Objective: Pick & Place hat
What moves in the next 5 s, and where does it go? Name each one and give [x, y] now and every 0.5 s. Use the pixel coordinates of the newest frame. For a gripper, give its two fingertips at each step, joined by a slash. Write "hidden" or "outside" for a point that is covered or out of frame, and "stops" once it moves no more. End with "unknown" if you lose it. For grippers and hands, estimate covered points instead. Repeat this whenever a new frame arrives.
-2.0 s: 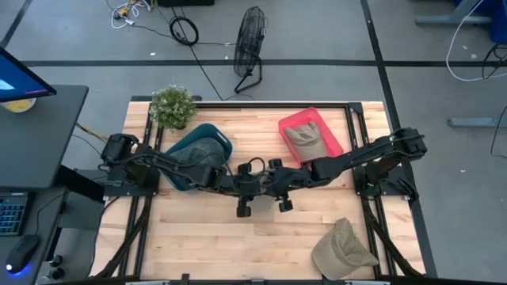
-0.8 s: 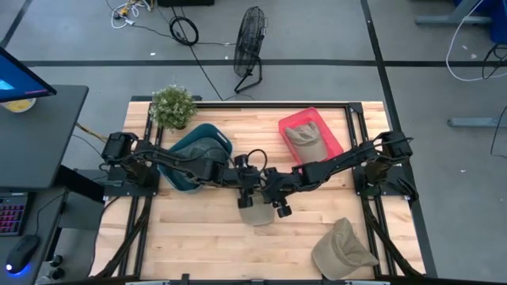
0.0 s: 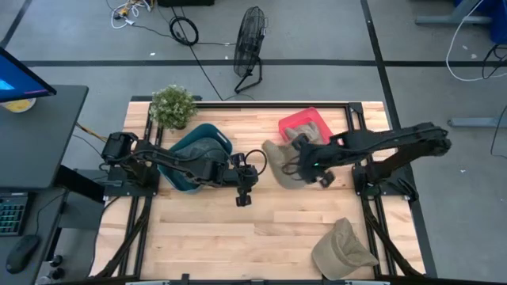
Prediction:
beige baseball cap: [287, 164] [314, 140] [311, 142] stops
beige baseball cap: [341, 251] [341, 251] [341, 251] [341, 251] [341, 251] [341, 251] [341, 251] [341, 251] [341, 251] [333, 227] [326, 203]
robot's right gripper: [298, 164]/[297, 164] [320, 144]/[320, 144] [317, 142]/[317, 142] [317, 142]/[314, 139] [319, 139]/[315, 133] [311, 179]/[311, 171] [324, 224]/[325, 216] [344, 253]/[349, 248] [344, 265]/[348, 259] [340, 259]/[340, 258] [332, 231]/[332, 231]

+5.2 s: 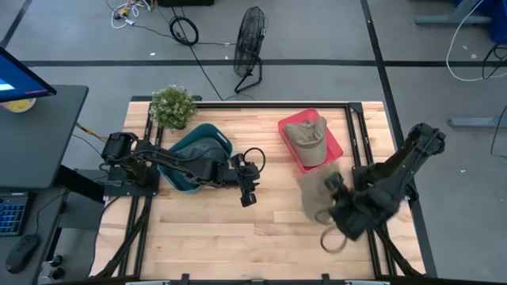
beige baseball cap: [322, 194] [314, 141] [305, 137] stops
robot's left gripper: [257, 176]/[259, 183] [257, 176]/[259, 183] [257, 176]/[259, 183] [257, 176]/[259, 183] [244, 159]/[246, 166] [212, 146]/[215, 153] [203, 147]/[205, 153] [199, 150]/[201, 156] [197, 152]/[198, 159] [198, 156]/[199, 163] [198, 156]/[200, 163]
robot's right gripper: [332, 197]/[332, 197] [330, 148]/[330, 148] [318, 140]/[318, 140] [319, 144]/[318, 141] [316, 146]/[316, 141] [319, 154]/[318, 149] [318, 160]/[317, 154] [323, 162]/[322, 157] [323, 159]/[323, 154] [322, 160]/[322, 155] [318, 162]/[318, 157]

